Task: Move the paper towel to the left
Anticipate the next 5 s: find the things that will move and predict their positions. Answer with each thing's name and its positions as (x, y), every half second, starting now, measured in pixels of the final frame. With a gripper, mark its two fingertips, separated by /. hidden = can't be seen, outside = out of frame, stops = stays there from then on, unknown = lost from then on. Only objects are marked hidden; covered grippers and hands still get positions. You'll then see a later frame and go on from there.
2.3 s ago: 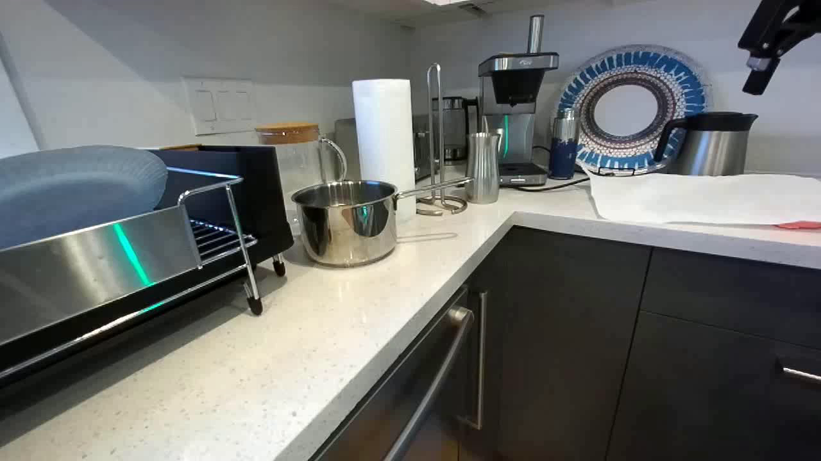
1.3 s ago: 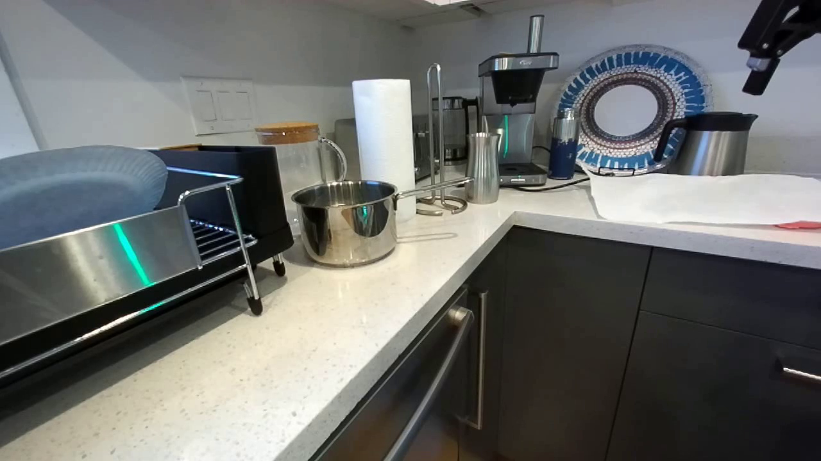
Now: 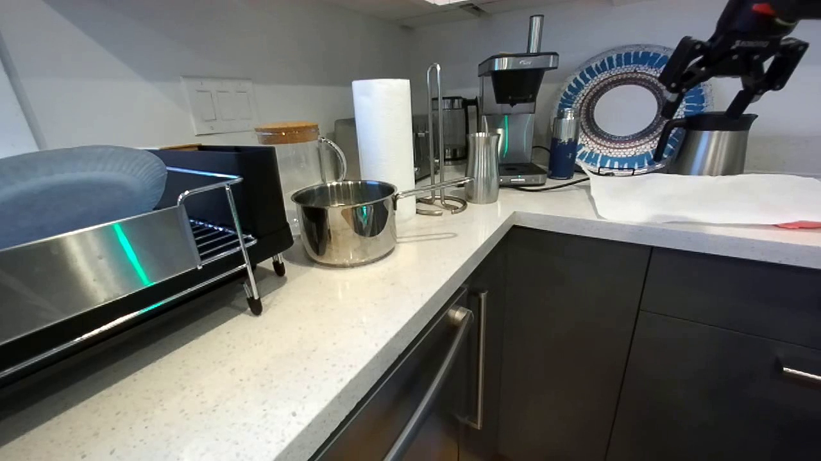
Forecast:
gripper: (729, 118)/(670, 118) (689, 135)/(637, 147) (688, 153)/(636, 173) (687, 153)/(635, 173) (670, 170)/(616, 187) (637, 188)/(587, 199) (632, 190)/(584, 199) (636, 195)/(589, 206) stops

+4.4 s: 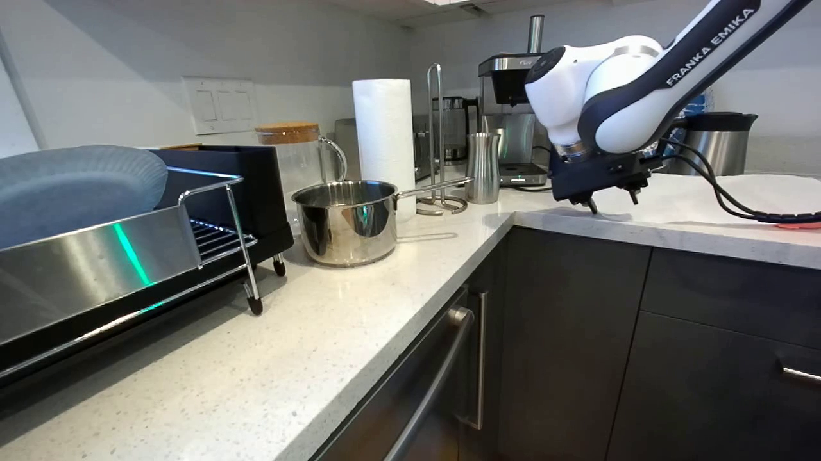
white paper towel sheet: (712, 199) (712, 199) (712, 199) (712, 196) (707, 192) (690, 190) (661, 191) (613, 196) (569, 194) (536, 183) (532, 187)
gripper: (635, 199)/(598, 208) (638, 197)/(594, 208) (628, 205)/(606, 211) (618, 207)/(617, 207) (606, 153)/(606, 153) (579, 118)/(578, 118) (578, 119)/(577, 119) (511, 99)/(511, 98) (484, 71)/(483, 71) (487, 43)/(487, 43) (503, 54)/(500, 53)

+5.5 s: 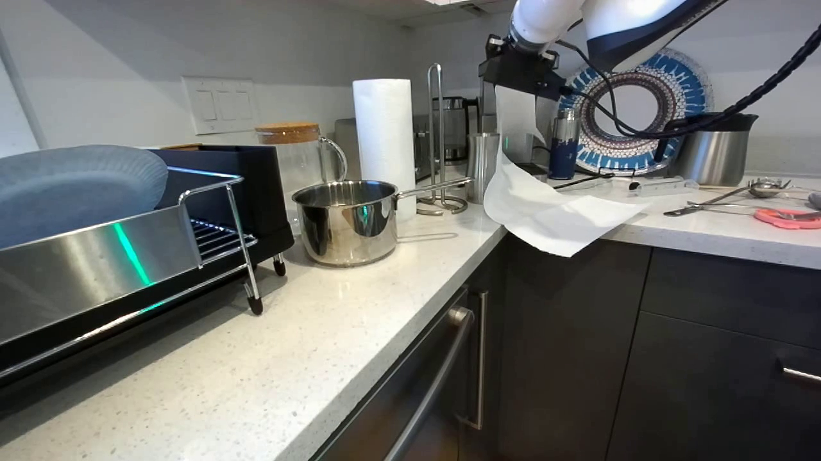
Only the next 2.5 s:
white paper towel sheet: (541, 193) (549, 199) (551, 202) stops
gripper: (523, 71)/(500, 65) (545, 77)/(507, 66) (546, 60)/(506, 48) (575, 57)/(528, 52) (609, 33)/(555, 30) (685, 4)/outside

